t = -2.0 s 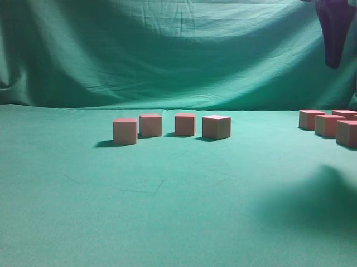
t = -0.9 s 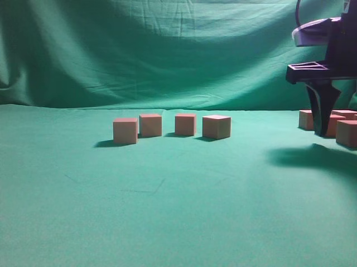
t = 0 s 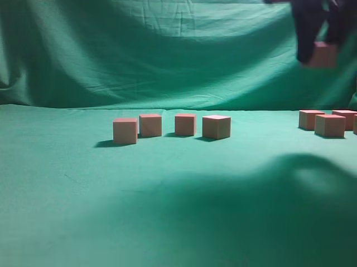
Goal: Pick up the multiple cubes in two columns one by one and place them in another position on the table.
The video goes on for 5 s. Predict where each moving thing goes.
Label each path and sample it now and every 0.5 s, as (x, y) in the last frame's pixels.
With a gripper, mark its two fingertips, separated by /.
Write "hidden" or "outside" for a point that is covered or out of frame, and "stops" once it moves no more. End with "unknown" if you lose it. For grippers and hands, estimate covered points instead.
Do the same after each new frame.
pink cube: (320, 55) (197, 19) (155, 86) (141, 118) (142, 129) (142, 136) stops
black robot gripper: (303, 62)/(334, 50) (179, 24)/(214, 15) (138, 96)/(165, 83) (127, 126)/(151, 115) (127, 138)/(152, 126) (123, 147)/(159, 133) (121, 106)/(174, 93) outside outside outside outside

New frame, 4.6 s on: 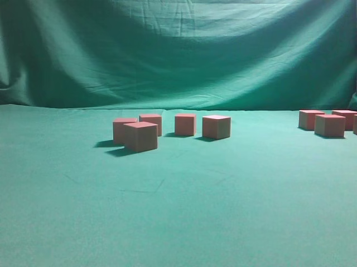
pink cube: hidden hidden hidden hidden hidden (205, 79) (194, 105) (182, 132) (175, 139) (172, 140) (172, 140)
black robot gripper: outside outside outside outside outside (199, 85)/(219, 80) (188, 111)/(207, 105) (177, 139)/(194, 132) (169, 147)/(188, 139) (163, 150)/(189, 140) (157, 134)/(195, 123)

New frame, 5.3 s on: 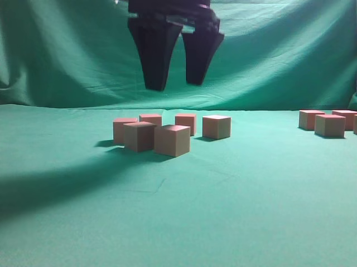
pink cube: (330, 126) (330, 126) (330, 126) (330, 126) (330, 126) (329, 124) (329, 97) (323, 32) (272, 59) (221, 85) (212, 115)
black robot gripper: (156, 90)/(195, 85) (270, 21)/(317, 18) (338, 69)/(356, 65) (311, 98)/(355, 95) (305, 116)/(351, 113) (305, 127)/(345, 123) (315, 104)/(341, 98) (307, 41)/(335, 34) (255, 68)/(286, 61) (202, 96)/(236, 87) (194, 125)/(227, 116)

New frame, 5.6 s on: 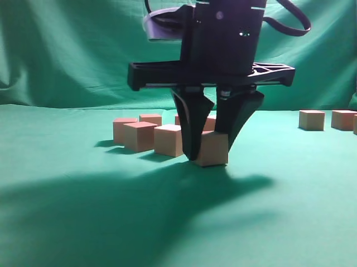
black robot gripper: (192, 159)/(224, 149) (171, 160)/(244, 147) outside outside outside outside outside outside (347, 132)/(356, 129) (346, 98)/(356, 94) (349, 38)/(356, 33)

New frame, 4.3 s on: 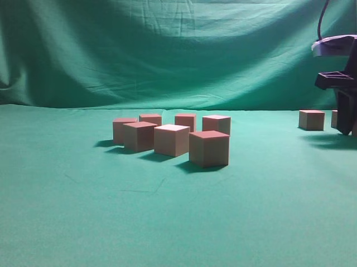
pink cube: (355, 127) hidden hidden hidden (289, 2) (272, 34) (245, 87) (217, 139) (213, 147) (213, 157) (214, 165)
black robot gripper: (345, 134)/(356, 130) (349, 38)/(356, 33) outside outside outside outside outside (176, 156)/(215, 140) (176, 157)/(214, 141) (176, 159)/(211, 145) (171, 115)/(206, 113)

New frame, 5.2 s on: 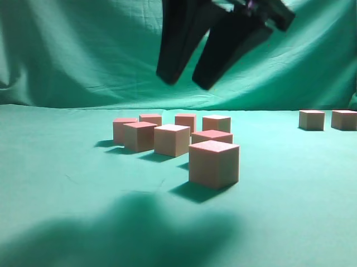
pink cube: (311, 120) (311, 120) (311, 120) (311, 120) (311, 118) (311, 114) (310, 110) (297, 50) hidden hidden hidden
black robot gripper: (168, 83)/(204, 88) (268, 11)/(302, 17) (272, 43)/(313, 46) (276, 76)/(324, 74) (282, 94)/(325, 90) (288, 103)/(322, 99) (294, 112)/(319, 108) (283, 56)/(306, 52) outside outside outside

